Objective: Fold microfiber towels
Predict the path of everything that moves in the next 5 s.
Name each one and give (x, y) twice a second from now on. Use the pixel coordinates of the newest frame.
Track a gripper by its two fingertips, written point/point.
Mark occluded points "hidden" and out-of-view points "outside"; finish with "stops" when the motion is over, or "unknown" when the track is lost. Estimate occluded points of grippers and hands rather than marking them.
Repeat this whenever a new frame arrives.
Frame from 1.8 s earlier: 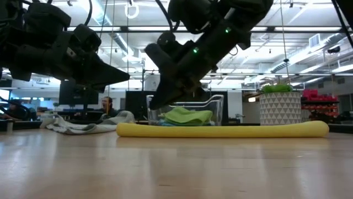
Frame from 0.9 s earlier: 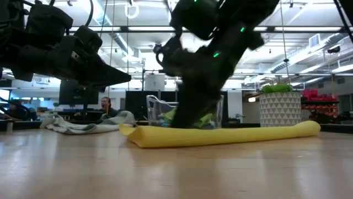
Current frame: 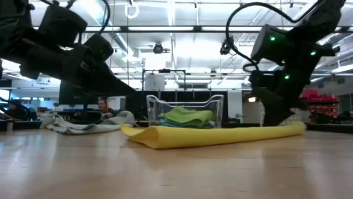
yellow microfiber towel: (210, 136) (189, 137) (190, 138) (236, 144) (266, 147) (266, 147) (267, 147) (268, 147) (263, 137) (251, 119) (245, 115)
robot's left gripper: (135, 93)/(135, 93) (118, 128)/(118, 128) (125, 138)/(125, 138) (153, 147)/(153, 147) (110, 129)/(110, 129) (141, 112)/(116, 108) (162, 112)/(135, 120) (201, 142)/(186, 166) (195, 143)/(195, 144) (209, 78)/(209, 78) (215, 81)/(215, 81)
robot's right gripper: (267, 133)/(267, 133) (225, 107)/(225, 107) (223, 81)/(223, 81) (235, 55)/(235, 55) (237, 67)/(237, 70) (212, 62)/(212, 74) (314, 68)/(276, 87) (306, 54)/(276, 70) (320, 48)/(284, 66) outside/(299, 73) (313, 60)/(286, 70)

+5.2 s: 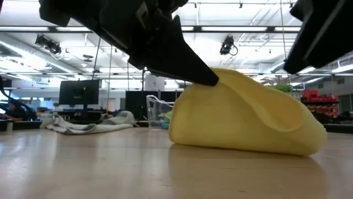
yellow microfiber towel: (245, 116) (244, 118) (243, 119) (240, 121) (238, 122) (238, 115) (236, 111) (232, 109) (232, 112) (233, 123) (233, 126)
robot's left gripper: (216, 82)/(216, 81) (220, 92)/(220, 91) (211, 105)/(211, 105) (209, 106)/(209, 106) (210, 105)/(210, 105) (210, 106)/(210, 106) (190, 65)/(190, 62) (158, 87)/(158, 85) (157, 85)/(157, 85) (158, 86)/(159, 85) (157, 90)/(157, 89)
robot's right gripper: (306, 66)/(286, 72) (284, 90)/(275, 88) (301, 94)/(302, 89) (269, 89)/(278, 104) (249, 99)/(257, 106) (260, 97)/(260, 98) (258, 80)/(258, 81) (240, 81)/(240, 81) (244, 84)/(244, 84) (242, 109)/(242, 109) (228, 91)/(236, 91)

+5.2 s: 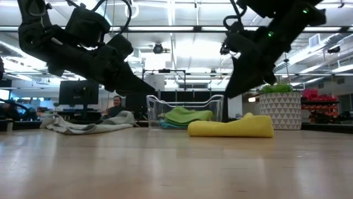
yellow microfiber towel: (233, 127) (236, 131) (248, 131) (249, 132) (249, 132) (249, 132) (245, 131) (237, 130) stops
robot's left gripper: (155, 91)/(154, 91) (151, 92)/(151, 92) (174, 101)/(174, 99) (195, 121)/(201, 121) (199, 123)/(200, 123) (198, 124)/(201, 124) (202, 123)/(202, 123) (203, 116)/(203, 116) (202, 117)/(203, 117) (202, 116)/(202, 116) (192, 100)/(196, 100)
robot's right gripper: (224, 94)/(228, 97) (236, 135)/(237, 135) (246, 116)/(246, 117) (238, 111)/(238, 111) (236, 108)/(236, 108) (235, 107)/(235, 107) (233, 106)/(233, 106) (236, 114)/(236, 116) (240, 119)/(240, 119) (245, 122)/(245, 122) (242, 95)/(241, 97)

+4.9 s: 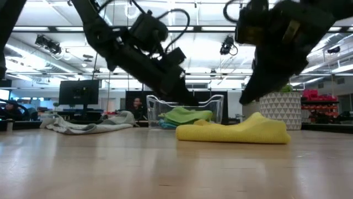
yellow microfiber towel: (234, 131) (234, 131) (236, 127) (237, 123) (238, 119) (237, 119) (235, 117) (232, 106) (229, 112) (226, 118) (224, 123)
robot's left gripper: (196, 106)/(199, 106) (190, 111)/(180, 112) (192, 129)/(182, 140) (192, 126)/(191, 127) (197, 100)/(197, 100) (197, 101)/(197, 101) (196, 101)/(196, 101) (192, 96)/(192, 96) (189, 108)/(189, 108) (185, 114)/(185, 114) (183, 114)/(183, 114)
robot's right gripper: (242, 105)/(242, 106) (270, 96)/(263, 101) (272, 97)/(264, 103) (271, 97)/(263, 106) (260, 83)/(253, 88) (276, 133)/(270, 122) (277, 112)/(277, 112) (258, 76)/(258, 76) (253, 95)/(254, 95) (263, 71)/(265, 74) (242, 116)/(242, 116)

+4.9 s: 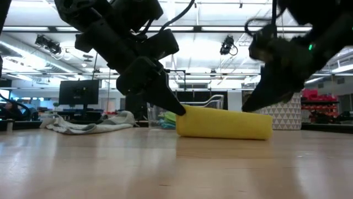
yellow microfiber towel: (224, 123) (224, 123) (225, 123) (225, 122) (224, 114) (221, 106) (214, 111) (204, 114) (195, 115) (188, 116) (187, 119)
robot's left gripper: (184, 113)/(184, 113) (183, 114)/(183, 114) (185, 112)/(185, 112) (188, 109)/(188, 109) (191, 105)/(192, 105) (175, 81)/(176, 80) (137, 92)/(137, 89) (136, 95)/(136, 93) stops
robot's right gripper: (244, 111)/(244, 111) (250, 135)/(250, 135) (252, 85)/(250, 90) (225, 108)/(228, 107) (229, 119)/(230, 118) (227, 75)/(227, 75) (220, 101)/(220, 101) (208, 107)/(208, 107) (203, 104)/(202, 105) (196, 109)/(196, 109) (191, 94)/(192, 93)

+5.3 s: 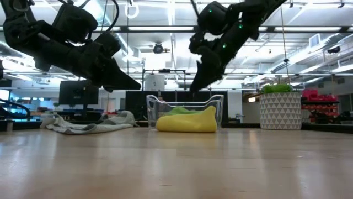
yellow microfiber towel: (188, 122) (186, 122) (184, 123) (182, 123) (182, 123) (181, 124) (175, 124) (168, 124) (165, 124) (162, 124) (160, 124)
robot's left gripper: (140, 88)/(140, 87) (142, 87)/(142, 87) (140, 88)/(140, 87) (152, 107)/(155, 103) (161, 123)/(161, 120) (159, 120)/(159, 120) (151, 114)/(151, 114) (143, 120)/(144, 120) (138, 123)/(138, 123) (140, 120)/(140, 120) (135, 124)/(135, 124)
robot's right gripper: (191, 89)/(193, 90) (182, 118)/(182, 118) (177, 126)/(178, 126) (169, 87)/(173, 91) (174, 70)/(178, 76) (195, 96)/(202, 98) (193, 103)/(201, 108) (179, 103)/(179, 104) (178, 109)/(184, 113) (173, 104)/(180, 111) (171, 104)/(173, 107)

